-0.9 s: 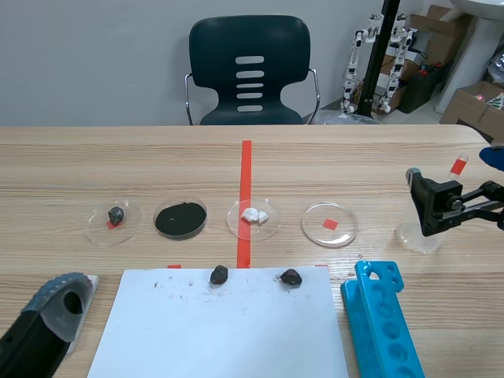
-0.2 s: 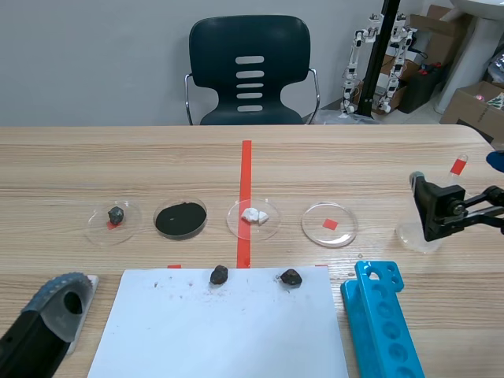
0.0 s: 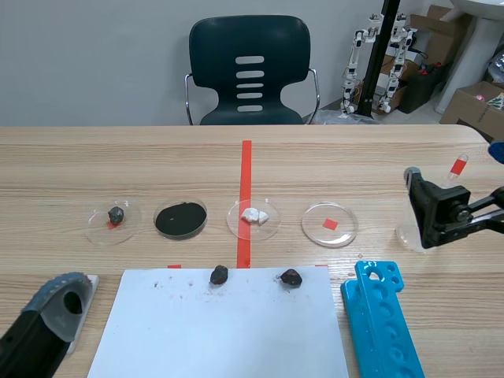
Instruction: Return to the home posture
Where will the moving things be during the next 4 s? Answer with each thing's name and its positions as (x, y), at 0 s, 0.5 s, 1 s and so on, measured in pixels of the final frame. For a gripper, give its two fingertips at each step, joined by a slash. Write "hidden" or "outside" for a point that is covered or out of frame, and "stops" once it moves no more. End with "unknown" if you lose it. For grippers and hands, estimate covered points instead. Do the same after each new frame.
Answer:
robot's right gripper: (414, 173)/(494, 150) (393, 229)/(473, 183) (379, 324)/(450, 239) (381, 344)/(450, 250) (379, 357)/(446, 255) stops

